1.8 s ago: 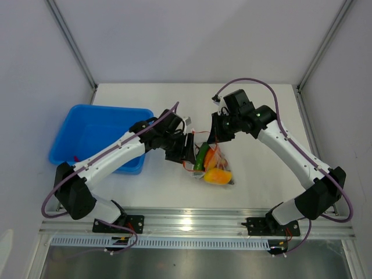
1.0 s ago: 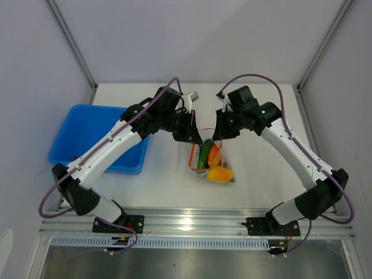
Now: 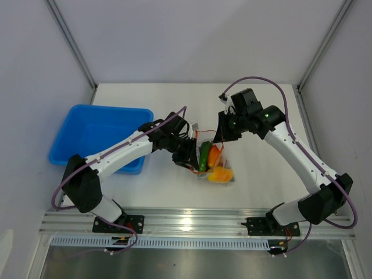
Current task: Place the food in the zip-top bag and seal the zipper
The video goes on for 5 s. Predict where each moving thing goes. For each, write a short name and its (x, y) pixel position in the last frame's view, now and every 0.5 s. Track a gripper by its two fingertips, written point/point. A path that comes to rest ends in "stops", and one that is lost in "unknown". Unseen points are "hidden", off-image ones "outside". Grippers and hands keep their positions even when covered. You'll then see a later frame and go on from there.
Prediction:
clear zip-top bag with orange zipper: (212, 159) (213, 158) (201, 154) (207, 154) (201, 155) (200, 153) stops
robot's left gripper: (195, 169)/(198, 169) (198, 165)/(198, 165) (202, 150)/(202, 150) (174, 136)/(190, 138) (135, 145)/(154, 142) (123, 154)/(144, 150) (124, 160)/(145, 156) (123, 162)/(144, 157) (114, 162)/(135, 156) (105, 156)/(126, 149) (105, 156)/(126, 150)

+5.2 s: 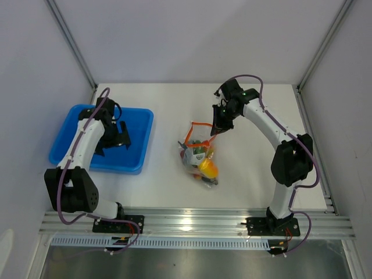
blue plastic bin: (102, 139) (102, 139) (101, 144) (99, 148) stops
robot's left gripper: (105, 155)/(125, 149) (102, 151)/(120, 140) (88, 165)/(101, 154) (86, 177)/(98, 167) (85, 177)/(98, 166) (84, 176)/(98, 165) (88, 172)/(95, 165) (94, 158)/(94, 157) (91, 165)/(94, 162) (97, 182)/(97, 182) (92, 177)/(92, 177)
robot's right gripper: (212, 135)/(212, 135) (208, 135)/(208, 135) (216, 132)/(216, 132) (215, 133)/(215, 133) (215, 132)/(215, 132) (218, 131)/(218, 131) stops

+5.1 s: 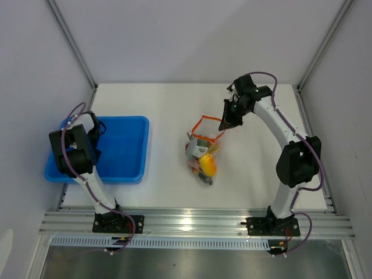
red chili pepper: hidden (76, 156) hidden hidden hidden hidden (111, 141) (145, 123) (172, 125) (179, 144) (187, 156)
robot's left gripper: (90, 173)/(90, 173) (84, 156)/(95, 148) (74, 172)/(89, 163) (72, 171)/(86, 164) (79, 168)/(84, 166) (93, 159)/(98, 156) (109, 143)/(113, 139) (146, 126)/(150, 123) (175, 129)/(178, 126) (178, 153)/(182, 151) (185, 167)/(188, 164)
robot's right gripper: (220, 129)/(220, 129) (218, 130)/(218, 130) (217, 130)/(217, 130) (219, 129)/(219, 129) (220, 129)/(220, 129) (219, 128)/(219, 128) (213, 131)/(213, 131) (209, 131)/(209, 131) (206, 132)/(206, 132) (205, 133)/(205, 133) (203, 134)/(203, 134)

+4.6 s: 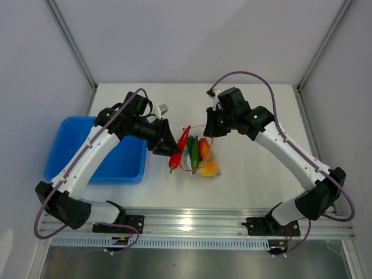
red chili pepper: (180, 149) (189, 159) (194, 155) (189, 149) (191, 148) (191, 150) (189, 150) (188, 151) (190, 148) (191, 144) (192, 139)
robot's left gripper: (178, 155)/(181, 153) (185, 168)/(189, 165) (191, 163)/(195, 160) (187, 154)/(190, 150) (189, 151)/(193, 147) (184, 160)/(197, 151) (183, 153)/(199, 144) (173, 155)/(176, 154) (172, 164)/(182, 162) (179, 163)/(182, 162) (189, 139)/(189, 139)
robot's right gripper: (204, 134)/(204, 134) (203, 134)/(203, 134) (203, 137)/(203, 137) (201, 138)/(201, 138) (198, 141)/(198, 141) (199, 139)/(199, 139) (199, 138)/(199, 138) (200, 138)/(200, 138) (201, 136)/(201, 136) (202, 137)/(202, 137) (208, 138)/(208, 138)

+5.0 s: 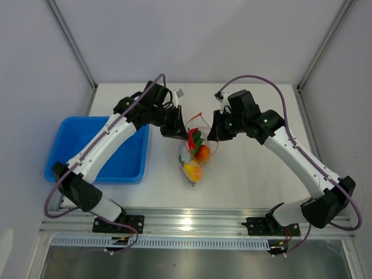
clear zip-top bag with orange zipper: (196, 149) (207, 157) (198, 155) (200, 158) (200, 156) (198, 152) (201, 150) (208, 161) (207, 168) stops
red chili pepper: (192, 139) (206, 149) (200, 147) (196, 147) (195, 146) (195, 145) (197, 142) (207, 149) (205, 152) stops
robot's left gripper: (189, 139)/(189, 139) (187, 155)/(187, 155) (192, 148)/(192, 148) (190, 151)/(190, 151) (193, 147)/(193, 147) (192, 146)/(192, 146) (194, 144)/(194, 144) (203, 147)/(203, 147) (201, 156)/(201, 156) stops
robot's right gripper: (208, 138)/(208, 138) (210, 143)/(210, 143) (208, 143)/(208, 143) (199, 143)/(199, 143) (190, 139)/(190, 139) (197, 138)/(201, 139) (203, 142)/(203, 142) (213, 149)/(213, 149) (196, 156)/(201, 156) (200, 141)/(213, 144) (206, 130)/(217, 133)

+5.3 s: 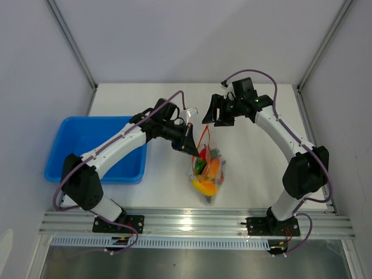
clear zip-top bag with orange zipper: (207, 168) (207, 168) (207, 169) (207, 170) (206, 171) (207, 172) (207, 174) (208, 173) (208, 172) (198, 170) (194, 173)
red chili pepper: (203, 154) (204, 154) (205, 153) (202, 154) (201, 155) (201, 157) (201, 158) (206, 158) (209, 159) (203, 159) (198, 166)
robot's left gripper: (198, 155)/(198, 155) (199, 155)/(199, 155) (199, 154)/(199, 154) (200, 153)/(200, 153) (198, 142)/(211, 143) (199, 143)/(218, 147) (194, 148)/(214, 154) (205, 151)/(211, 153) (207, 155)/(207, 155) (201, 155)/(201, 155) (202, 161)/(202, 161)
robot's right gripper: (203, 122)/(214, 125) (200, 126)/(211, 128) (203, 131)/(212, 132) (209, 135)/(209, 135) (209, 135)/(209, 135) (209, 136)/(209, 136) (210, 137)/(210, 137) (210, 138)/(210, 138) (210, 133)/(219, 137) (209, 138)/(221, 140) (207, 143)/(214, 140)

